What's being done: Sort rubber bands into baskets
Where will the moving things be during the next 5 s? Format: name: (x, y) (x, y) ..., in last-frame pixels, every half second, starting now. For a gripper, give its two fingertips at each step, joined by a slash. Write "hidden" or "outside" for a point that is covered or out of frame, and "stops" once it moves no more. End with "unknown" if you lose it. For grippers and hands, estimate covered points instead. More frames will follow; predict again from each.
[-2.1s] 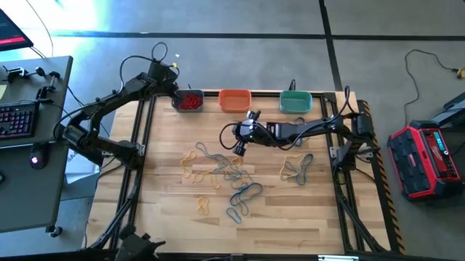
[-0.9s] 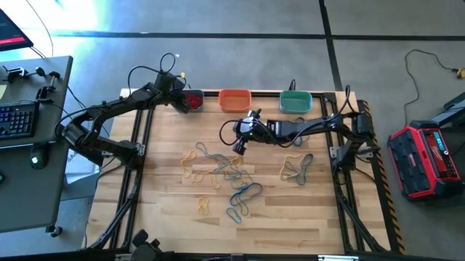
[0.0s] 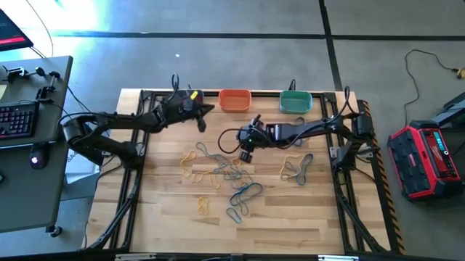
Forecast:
yellow rubber band: hidden hidden (270, 138) (270, 138) (270, 138) (270, 138) (270, 138) (267, 137) (257, 137) (246, 129) (236, 112)
robot's left gripper: (214, 106)/(214, 106) (214, 121)/(214, 121) (212, 138)/(212, 138) (212, 138)/(213, 139) (212, 138)/(212, 139) (212, 139)/(212, 140) (212, 139)/(212, 140) (212, 139)/(212, 140) (212, 138)/(212, 138) stops
robot's right gripper: (240, 142)/(241, 139) (257, 143)/(259, 141) (265, 136)/(267, 134) (288, 131)/(291, 129) (271, 131)/(273, 128) (270, 135)/(271, 132) (270, 136)/(271, 130) (270, 137)/(271, 133) (263, 134)/(263, 134) (241, 123)/(241, 123) (235, 101)/(235, 101)

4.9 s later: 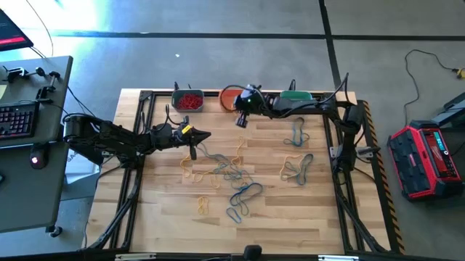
yellow rubber band: (237, 114) (235, 107) stops
yellow rubber band: (238, 152) (238, 152) (238, 152) (238, 152) (238, 152) (238, 152) (238, 152) (238, 152) (238, 150) (238, 139) (238, 126)
robot's left gripper: (211, 134)/(212, 135) (211, 134)/(212, 135) (212, 138)/(212, 138) (211, 141)/(211, 141) stops
robot's right gripper: (235, 106)/(235, 106) (236, 99)/(236, 99) (235, 99)/(235, 99) (237, 103)/(239, 98) (228, 112)/(228, 112) (234, 135)/(234, 135) (238, 153)/(240, 150) (235, 155)/(237, 151) (237, 149)/(237, 148) (237, 130)/(237, 130) (237, 106)/(237, 106)

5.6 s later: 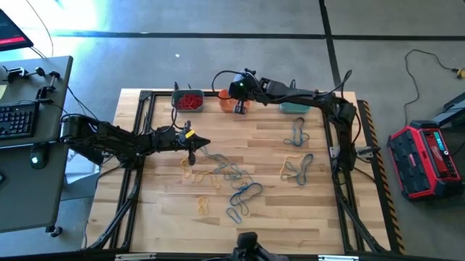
robot's left gripper: (211, 142)/(211, 142) (211, 142)/(211, 142) (211, 142)/(211, 142) (211, 142)/(211, 142) (211, 142)/(211, 142) (210, 140)/(210, 141) (211, 144)/(211, 144) (208, 152)/(208, 152) (203, 156)/(203, 156) (194, 162)/(194, 165) (189, 156)/(190, 160)
robot's right gripper: (234, 91)/(234, 91) (237, 85)/(237, 85) (232, 85)/(232, 85) (233, 94)/(233, 94) (236, 99)/(237, 96) (234, 97)/(234, 97) (240, 114)/(240, 114) (247, 135)/(247, 135) (247, 139)/(247, 139) stops

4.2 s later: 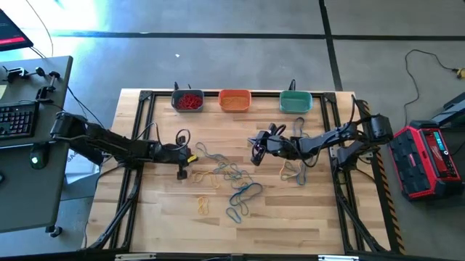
yellow rubber band: (187, 164) (187, 164) (187, 164) (187, 164) (190, 162) (202, 152) (215, 132) (227, 108) (234, 100) stops
robot's left gripper: (199, 159)/(199, 160) (191, 159)/(192, 163) (185, 155)/(186, 159) (184, 159)/(186, 163) (187, 160)/(187, 160) (208, 146)/(208, 146) (213, 124)/(213, 124) (222, 105)/(222, 105) (233, 92)/(233, 92) (235, 94)/(235, 94) (234, 97)/(234, 98)

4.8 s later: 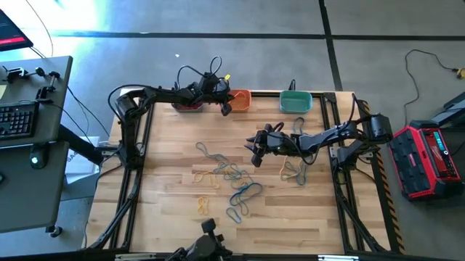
yellow rubber band: (206, 178) (206, 178) (206, 178) (206, 178) (206, 178) (206, 178) (206, 178) (208, 172) (211, 156) (218, 133) (226, 111)
robot's left gripper: (234, 98)/(234, 98) (233, 97)/(234, 99) (237, 101)/(237, 101) (220, 135)/(220, 135) (208, 167)/(207, 170) (206, 171)/(206, 174) (205, 170)/(205, 172) (205, 157)/(205, 157) (211, 148)/(211, 148) (219, 123)/(219, 123) (224, 102)/(224, 102)

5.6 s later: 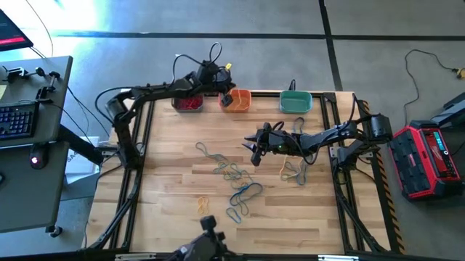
robot's left gripper: (234, 86)/(234, 86) (235, 78)/(235, 78) (235, 86)/(235, 86) (241, 86)/(242, 89) (235, 98)/(236, 100) (221, 128)/(221, 130) (209, 172)/(208, 175) (207, 183)/(205, 185) (208, 181)/(207, 184) stops
robot's right gripper: (242, 143)/(244, 139) (243, 143)/(245, 139) (243, 142)/(245, 138) (244, 143)/(246, 139) (244, 144)/(246, 140) (243, 152)/(244, 147) (243, 157)/(245, 150) (259, 160)/(262, 155) (277, 159)/(283, 157) (281, 156)/(287, 153) (290, 158)/(294, 154)

